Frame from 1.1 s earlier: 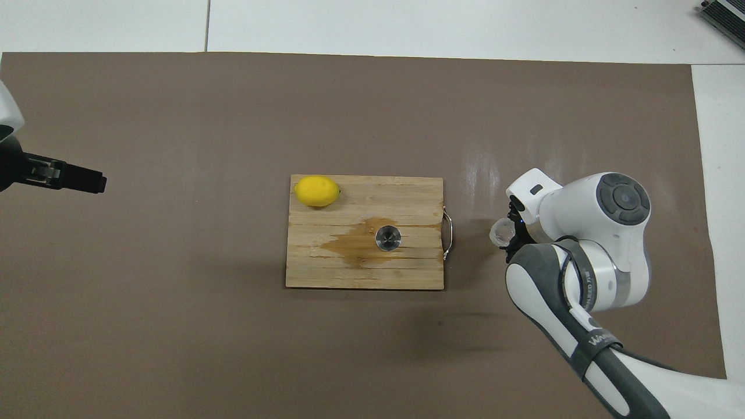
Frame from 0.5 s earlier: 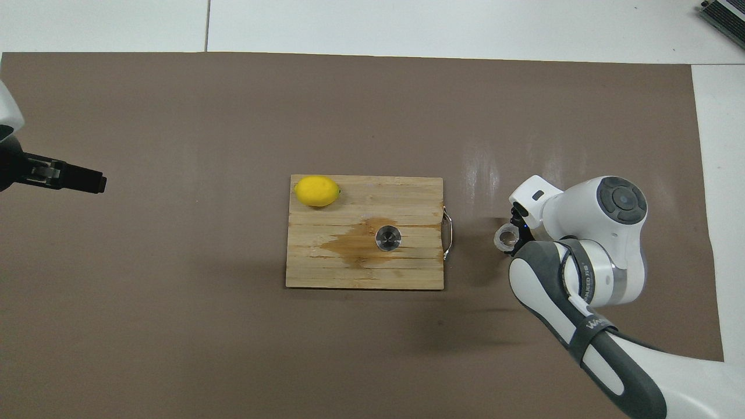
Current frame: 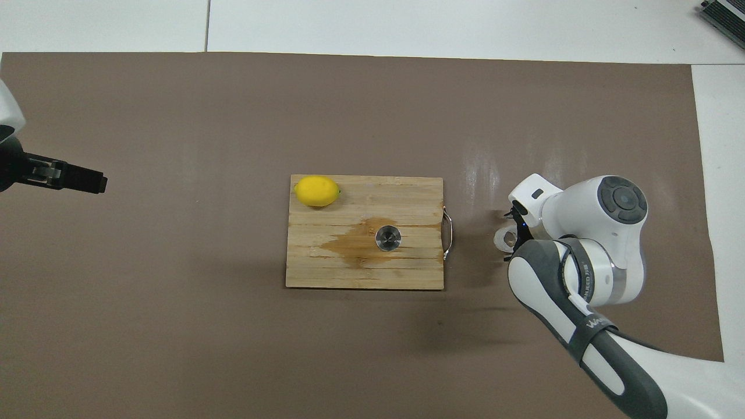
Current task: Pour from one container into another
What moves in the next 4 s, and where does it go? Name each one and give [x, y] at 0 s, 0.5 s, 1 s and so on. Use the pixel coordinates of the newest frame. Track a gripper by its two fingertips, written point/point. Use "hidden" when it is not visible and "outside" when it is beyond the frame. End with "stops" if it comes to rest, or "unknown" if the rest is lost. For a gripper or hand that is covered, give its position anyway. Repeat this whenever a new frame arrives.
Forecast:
robot's right gripper: [508, 217]/[509, 257] [528, 198]/[523, 242] [588, 174]/[572, 223] [633, 154]/[599, 200] [637, 170]/[586, 194] [650, 191]/[588, 191] [651, 200]/[588, 196] [647, 206]/[586, 202] [647, 200]/[587, 196]

